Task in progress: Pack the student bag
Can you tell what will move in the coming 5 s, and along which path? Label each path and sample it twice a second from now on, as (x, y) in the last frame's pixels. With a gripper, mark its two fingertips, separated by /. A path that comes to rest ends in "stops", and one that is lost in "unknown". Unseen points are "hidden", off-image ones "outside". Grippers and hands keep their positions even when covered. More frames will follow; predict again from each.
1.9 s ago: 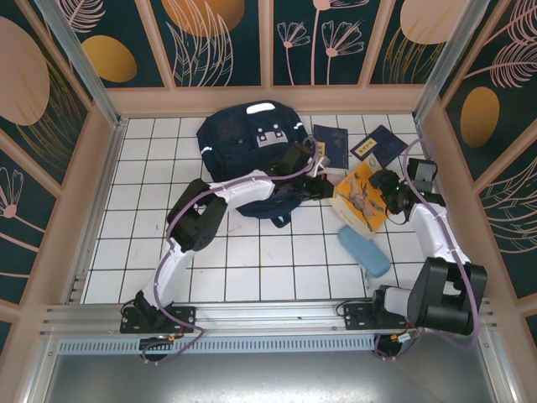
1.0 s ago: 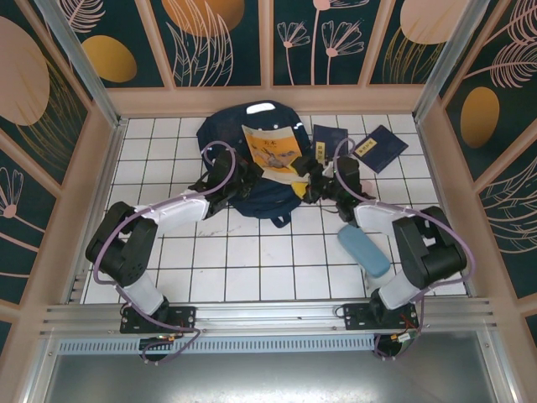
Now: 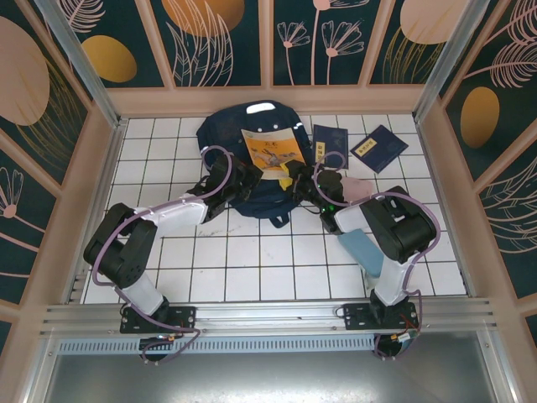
yellow picture book: (274, 154) (294, 150) (326, 143) (366, 140) (366, 143) (359, 144) (327, 149) (294, 161) (295, 161) (297, 151) (280, 156)
left gripper: (261, 171)/(263, 175) (267, 163)/(269, 169) (275, 157)/(278, 168) (298, 191)/(291, 201) (290, 196)/(287, 200) (288, 173)/(285, 175) (276, 136)/(273, 138) stops
right gripper: (282, 166)/(281, 181) (297, 163)/(297, 172) (322, 157)/(324, 160) (357, 159)/(357, 163) (357, 160)/(358, 165) (354, 160)/(355, 165) (331, 165)/(332, 169) (304, 171)/(305, 175) (305, 171)/(305, 175) (303, 158)/(304, 161) (282, 164)/(283, 168)

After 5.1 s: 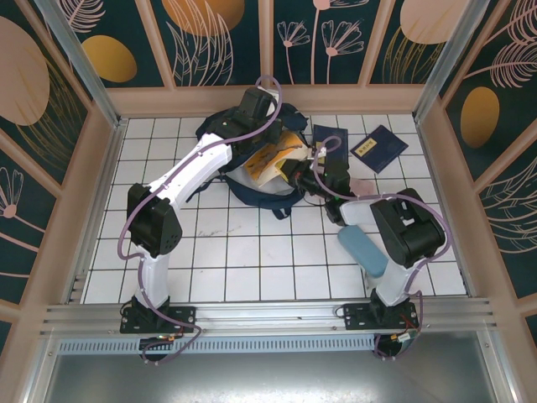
yellow picture book: (276, 157) (278, 163) (279, 169) (290, 169) (291, 165) (287, 161) (281, 156) (273, 152) (264, 146) (262, 149) (262, 154)
left gripper: (279, 138)/(275, 139) (279, 138)/(275, 139) (279, 138)/(275, 139) (279, 138)/(275, 139) (279, 138)/(275, 139) (279, 137)/(275, 139) (279, 136)/(275, 137) (279, 135)/(275, 137) (279, 138)/(275, 139) (278, 143)/(274, 145) (271, 153)/(267, 157)
right gripper: (278, 165)/(279, 169) (283, 170)/(284, 174) (288, 175)/(290, 179) (300, 176)/(302, 180) (300, 172)/(302, 176) (295, 166)/(296, 170) (288, 161)/(290, 165) (279, 156)/(281, 160) (270, 150)/(271, 155) (285, 155)/(289, 170) (319, 160)/(328, 176)

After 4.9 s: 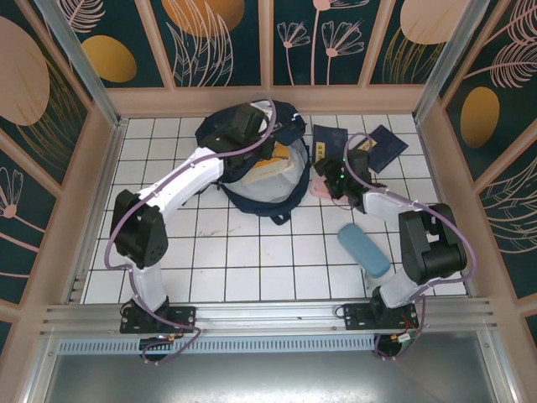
thick navy book with yellow label: (331, 148) (331, 148) (330, 149) (330, 152) (331, 155) (333, 159) (335, 160) (334, 161) (334, 172) (336, 178) (336, 178)
thin navy book with yellow label: (379, 149) (379, 149) (380, 148) (382, 147) (386, 147) (390, 146) stops
pink pencil case: (341, 188) (341, 188) (341, 188) (341, 192) (341, 202) (341, 212) stops
left gripper: (271, 154)/(268, 155) (270, 151)/(267, 165) (281, 150)/(279, 164) (293, 150)/(292, 163) (305, 150)/(304, 163) (317, 151)/(316, 164) (324, 154)/(322, 167) (317, 159)/(315, 171) (314, 161)/(312, 174) (321, 168)/(319, 179) (326, 174)/(325, 183)
right gripper: (315, 165)/(325, 183) (337, 139)/(342, 150) (336, 146)/(340, 155) (336, 150)/(339, 159) (339, 153)/(342, 161) (343, 155)/(345, 163) (343, 154)/(346, 162) (326, 156)/(330, 165) (327, 162)/(331, 170) (339, 165)/(344, 173) (345, 166)/(349, 175)

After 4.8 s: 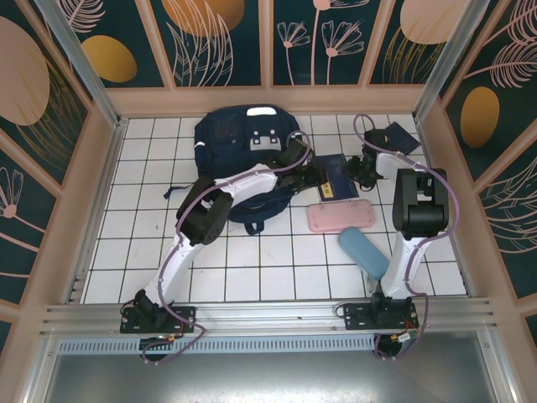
thick navy book with yellow label: (336, 178) (336, 178) (336, 177) (333, 171) (327, 162) (320, 152) (309, 145) (294, 138) (281, 132) (287, 130) (295, 130)
left gripper: (326, 173)/(325, 183) (326, 175)/(325, 183) (326, 176)/(325, 183) (321, 171)/(320, 177) (313, 161)/(312, 167) (305, 152)/(304, 158) (296, 143)/(295, 149) (287, 136)/(286, 141) (279, 128)/(278, 133) (275, 125)/(274, 131) (269, 128)/(270, 136)
right gripper: (345, 165)/(349, 174) (346, 167)/(350, 176) (346, 168)/(350, 177) (343, 166)/(349, 177) (337, 161)/(346, 174) (331, 156)/(343, 172) (322, 151)/(335, 166) (310, 144)/(323, 158) (301, 138)/(311, 149) (304, 138)/(309, 144) (308, 139)/(312, 144)

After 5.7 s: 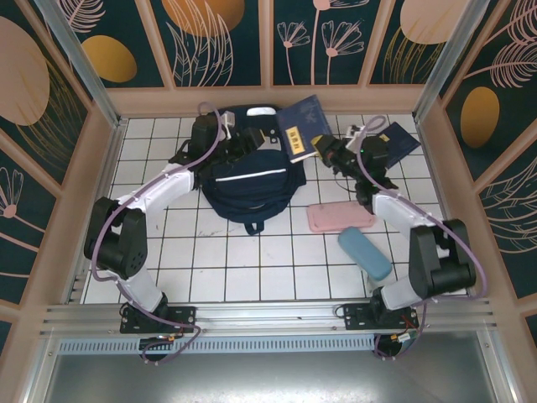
yellow picture book: hidden hidden hidden hidden hidden (249, 154) (249, 154) (249, 154) (251, 158) (253, 164) (253, 166)
thick navy book with yellow label: (305, 128) (333, 140) (339, 147) (340, 149) (332, 168) (294, 181) (277, 165) (264, 151) (261, 149) (264, 156) (267, 161)
left gripper: (262, 133)/(263, 143) (276, 175)/(270, 186) (274, 192)/(269, 197) (268, 184)/(265, 186) (269, 165)/(266, 166) (272, 149)/(268, 150) (272, 149)/(268, 150) (272, 148)/(268, 150) (272, 147)/(268, 149) (270, 149)/(267, 151) (266, 155)/(262, 157)
right gripper: (313, 141)/(315, 144) (337, 152)/(340, 156) (342, 157)/(345, 162) (343, 160)/(346, 164) (338, 176)/(341, 181) (305, 187)/(307, 191) (287, 171)/(288, 175) (273, 159)/(274, 163) (271, 156)/(272, 166) (285, 161)/(289, 179) (311, 160)/(322, 180)

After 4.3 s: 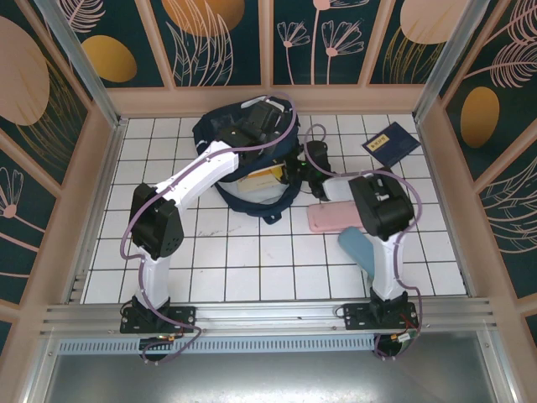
navy backpack: (247, 156) (247, 157) (245, 162) (243, 168) stops
yellow picture book: (253, 164) (253, 164) (251, 169) (248, 175) hidden hidden hidden hidden hidden hidden hidden
thin navy book with yellow label: (391, 145) (391, 145) (391, 145) (391, 145) (365, 160) (345, 172) (344, 174) (343, 175) (343, 175) (342, 175) (338, 173)
left gripper: (272, 148)/(268, 149) (268, 151)/(265, 153) (262, 163)/(257, 165) (256, 176)/(248, 180) (280, 164)/(275, 173) (300, 153)/(299, 166) (305, 150)/(303, 163) (312, 155)/(310, 167) (322, 165)/(320, 175) (326, 172)/(325, 181) (325, 174)/(323, 181)
right gripper: (275, 160)/(275, 176) (299, 162)/(309, 183) (332, 150)/(341, 166) (368, 134)/(373, 143) (347, 147)/(353, 156) (328, 158)/(335, 168) (317, 162)/(326, 171) (324, 165)/(332, 174) (342, 170)/(347, 178) (352, 172)/(356, 181) (348, 172)/(353, 181)

